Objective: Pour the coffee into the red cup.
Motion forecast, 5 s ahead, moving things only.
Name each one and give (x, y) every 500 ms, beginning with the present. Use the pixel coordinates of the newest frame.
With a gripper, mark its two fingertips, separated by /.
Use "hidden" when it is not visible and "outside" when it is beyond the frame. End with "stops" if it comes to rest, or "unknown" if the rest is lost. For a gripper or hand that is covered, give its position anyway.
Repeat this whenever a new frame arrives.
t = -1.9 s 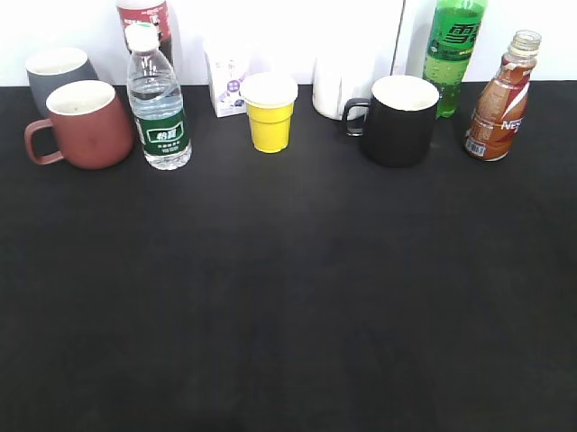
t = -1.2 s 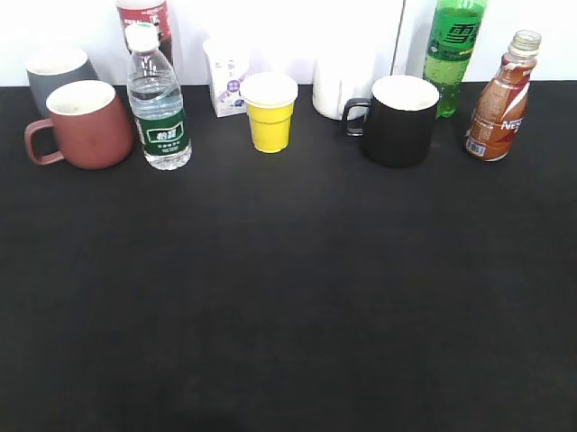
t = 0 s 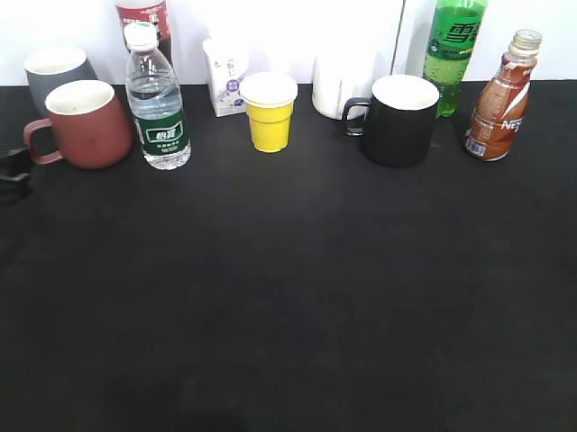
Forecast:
red mug: (85, 125) (82, 124) (91, 117) (78, 154) (96, 190) (134, 208) (134, 208) (134, 209) (135, 210) (148, 233) (150, 239)
brown Nescafe coffee bottle: (501, 100) (501, 100) (501, 100) (501, 100) (501, 100) (501, 100) (502, 99) (504, 98) (523, 85) (414, 74) (240, 96)
robot's left gripper: outside/(27, 158) (18, 136)/(47, 134) (55, 116)/(61, 116) (20, 132)/(27, 132) (76, 156)/(82, 158) (103, 174)/(109, 176) (103, 175)/(109, 177) (103, 175)/(109, 178) (104, 175)/(110, 178) (122, 188)/(128, 192) (124, 190)/(129, 194)
robot's right gripper: outside outside outside outside outside outside (486, 127)/(540, 124) (470, 117)/(511, 115) (477, 117)/(517, 115) (368, 111)/(412, 93) (215, 144)/(247, 105)

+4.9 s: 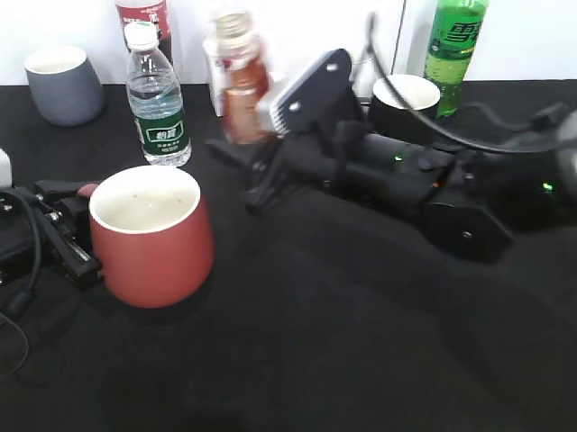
red mug: (149, 236) (154, 250) (155, 255) (156, 259) stops
brown Nescafe coffee bottle: (245, 87) (223, 122) (223, 126) (223, 130) stops
robot's left gripper: (124, 190)/(129, 194) (133, 198)/(138, 202) (136, 201)/(141, 206) stops
robot's right gripper: (220, 142)/(254, 109) (224, 149)/(239, 97) (236, 127)/(238, 73) (236, 118)/(234, 66) (237, 117)/(233, 65) (237, 115)/(234, 64) stops

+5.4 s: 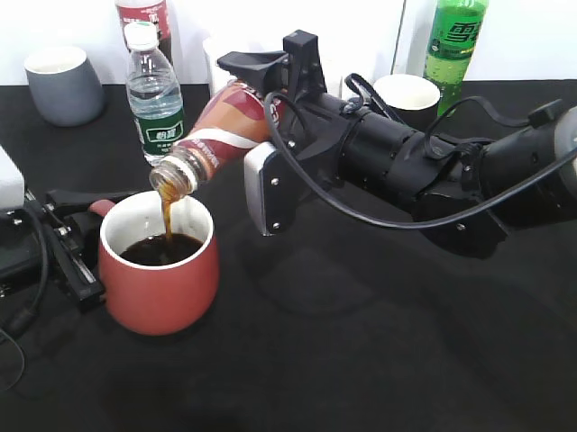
red mug: (156, 262) (155, 259) (125, 218) (88, 169) (60, 143) (74, 131) (81, 124) stops
brown Nescafe coffee bottle: (222, 134) (231, 110) (241, 91) (251, 74) (254, 69) (255, 69) (265, 64) (345, 39) (543, 16) (509, 76) (499, 95)
robot's left gripper: (136, 203)/(141, 208) (135, 202)/(140, 207) (106, 179)/(112, 182) (21, 153)/(28, 153) (11, 129)/(18, 129) (39, 118)/(46, 118) (11, 148)/(41, 148) outside/(13, 117) outside/(21, 122) outside/(29, 124) outside/(32, 124)
robot's right gripper: (237, 111)/(232, 61) (233, 123)/(242, 68) (218, 113)/(256, 81) (218, 113)/(256, 80) (218, 113)/(256, 80) (219, 112)/(257, 80) (219, 111)/(258, 79) (298, 70)/(343, 57) (514, 38)/(562, 34) (473, 104)/(515, 98) (461, 118)/(509, 111)

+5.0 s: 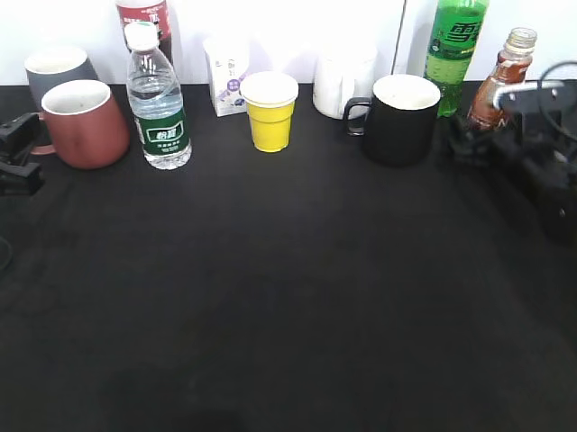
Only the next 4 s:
robot's left gripper: outside/(32, 124) (8, 133)/(42, 139) outside/(2, 245) outside stops
robot's right gripper: (462, 122)/(510, 116) (501, 104)/(556, 98) (527, 222)/outside outside stops

